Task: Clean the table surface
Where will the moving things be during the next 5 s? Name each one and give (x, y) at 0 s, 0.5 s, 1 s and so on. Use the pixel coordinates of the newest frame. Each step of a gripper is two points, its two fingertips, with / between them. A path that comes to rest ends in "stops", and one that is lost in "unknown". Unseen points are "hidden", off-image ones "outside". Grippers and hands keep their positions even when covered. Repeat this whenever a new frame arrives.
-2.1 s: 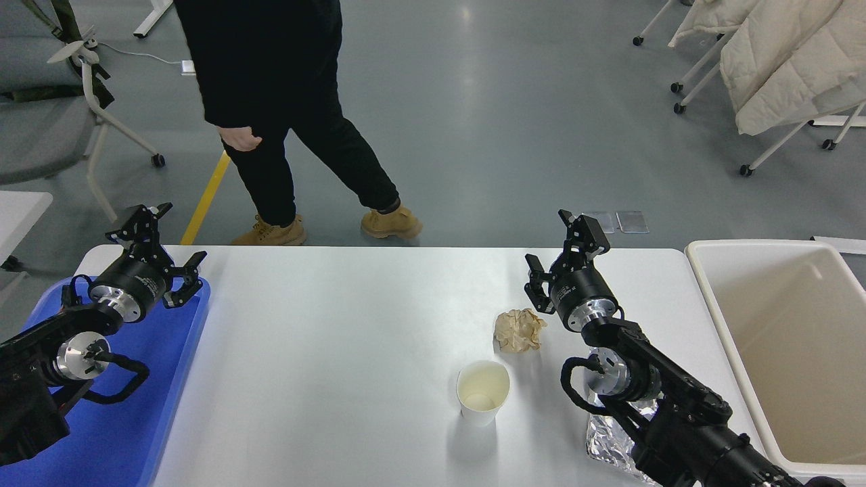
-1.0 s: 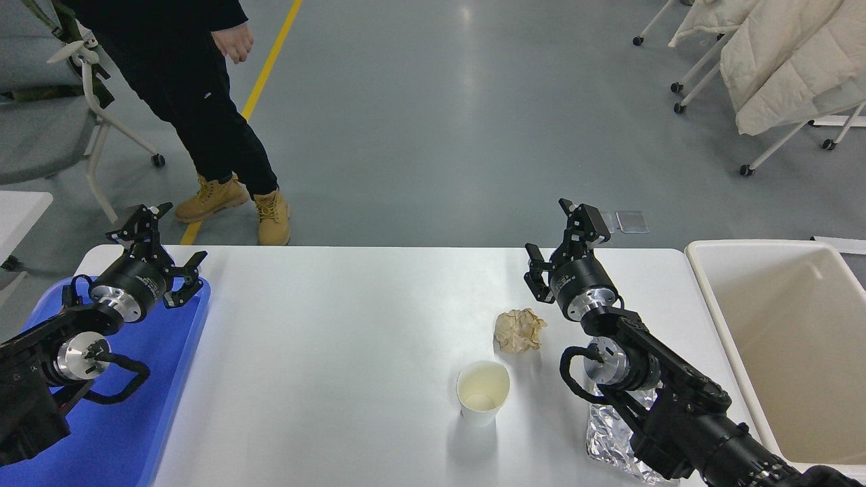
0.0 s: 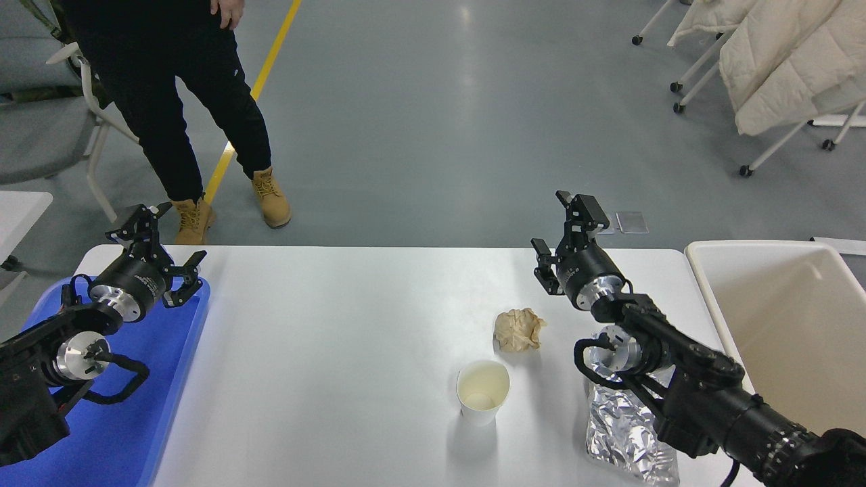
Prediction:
white paper cup: (482, 394) (482, 394) (482, 394) (482, 394) (482, 394) (482, 394) (482, 394) (482, 394) (482, 395) (485, 399) (498, 368)
robot's right gripper: (553, 186)/(533, 231) (509, 226)/(528, 262) (523, 320)/(562, 333) (514, 386)/(555, 382) (512, 393)/(557, 391) (513, 393)/(559, 395) (495, 384)/(541, 392) (485, 392)/(531, 400) (477, 399)/(516, 404) (489, 402)/(489, 402) (500, 377)/(500, 377)

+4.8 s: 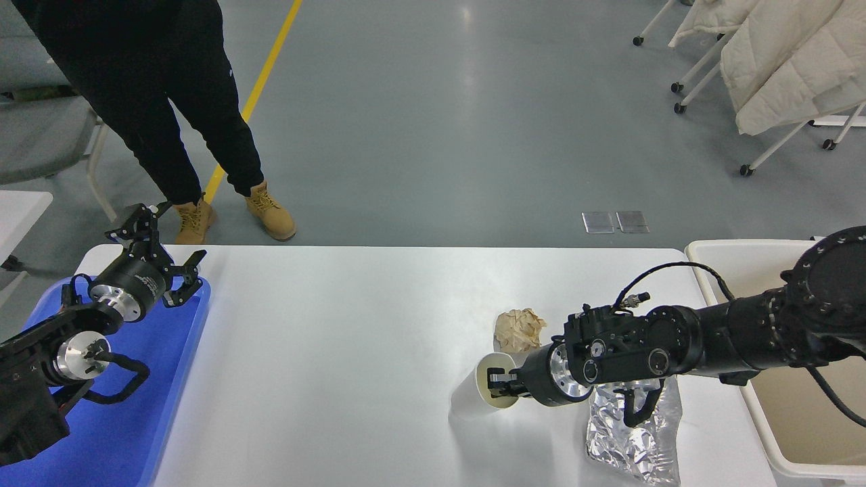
white paper cup: (487, 384) (517, 341) (579, 263) (677, 198) (794, 200) (846, 230) (812, 280) (771, 317) hidden hidden hidden
robot's right gripper: (490, 391)/(490, 391) (521, 350)/(521, 350) (586, 266)/(586, 266) (666, 212)/(666, 212) (808, 203)/(808, 203) outside (817, 284)/(817, 284) (762, 305)/(783, 327) (766, 302)/(802, 343) (838, 258)/outside (846, 171)/outside

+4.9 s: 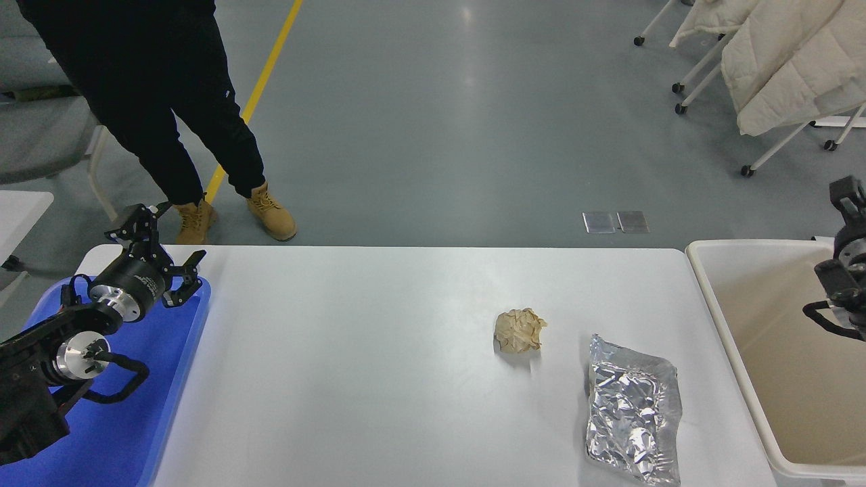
robot's right gripper: (855, 181)/outside (752, 152)/(764, 200) (658, 158)/(654, 209) (591, 186)/(565, 232) (563, 196)/(530, 237) (563, 214)/(533, 255) (582, 211)/(576, 256) (639, 297)/(670, 317) (692, 384)/(735, 387) (672, 408)/(715, 432) (640, 419)/(681, 440)

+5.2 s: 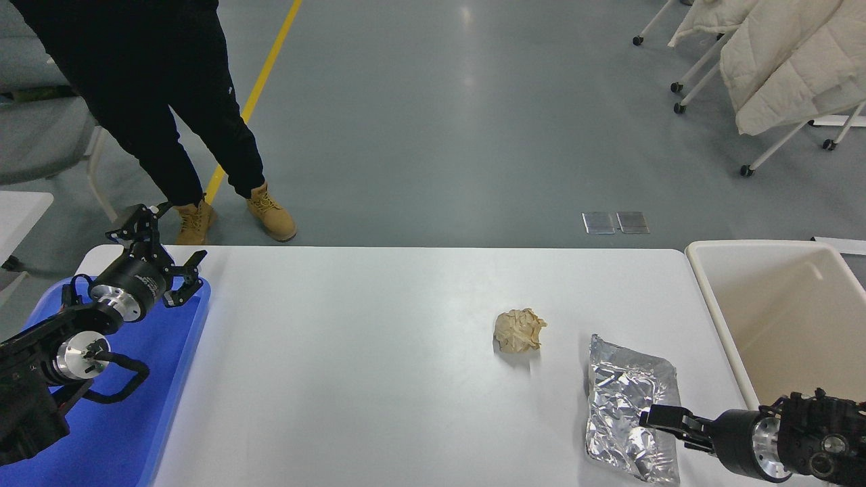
silver foil bag: (632, 411) (632, 411) (633, 410) (670, 382) (740, 334) (834, 289) (863, 264) (854, 256) (836, 280) (815, 307) (783, 331)
robot's right gripper: (636, 416)/(676, 436) (638, 417)/(648, 421) (657, 427)/(657, 427) (684, 409)/(684, 409) (784, 341)/(784, 341) outside outside outside outside (851, 338)/(851, 338) (804, 329)/(837, 378)

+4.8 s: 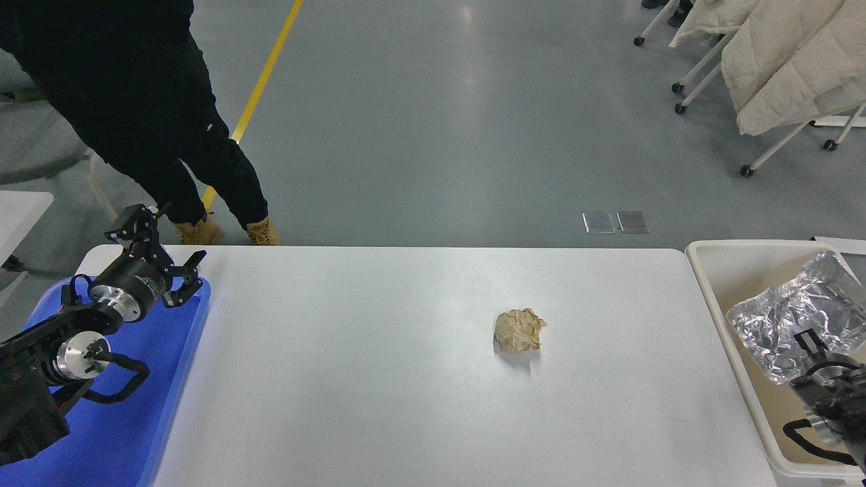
silver foil bag: (797, 318) (761, 354) hidden hidden hidden hidden hidden hidden hidden hidden hidden
robot's right gripper: (823, 350)/(823, 350) (811, 322)/(841, 372) (823, 273)/(848, 322) (785, 200)/(790, 252) (710, 166)/(696, 218) (632, 209)/(617, 257) (602, 251)/(616, 287) (551, 311)/(587, 313) (518, 334)/(556, 317) (503, 338)/(540, 317) (498, 346)/(535, 322)

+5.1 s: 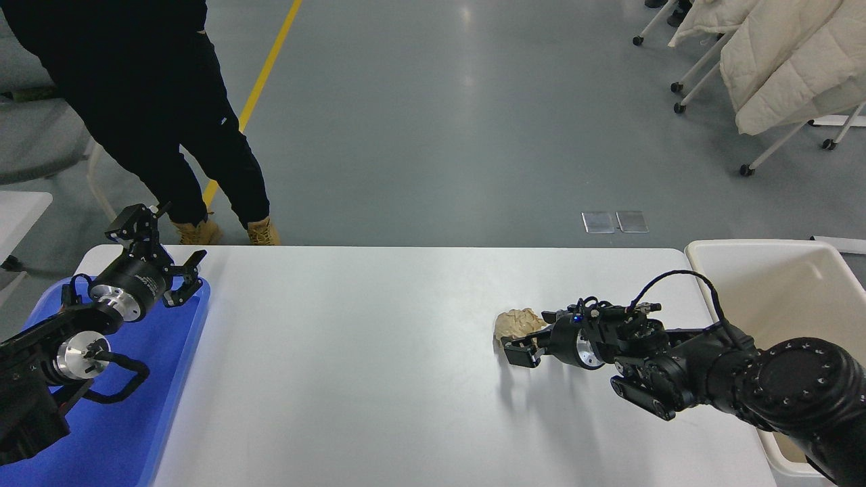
crumpled brown paper ball: (518, 330) (524, 314) (524, 300) (523, 286) (588, 255) (689, 203) (759, 174) (836, 179) (861, 228) (836, 296) (795, 352)
robot's right gripper: (499, 346)/(536, 322) (523, 331)/(523, 331) (523, 319)/(523, 319) (512, 310)/(512, 310) (589, 277)/(589, 277) (693, 218)/(693, 218) (746, 193)/(746, 193) (851, 186)/(851, 186) outside (816, 310)/(816, 310) (777, 332)/(832, 363)

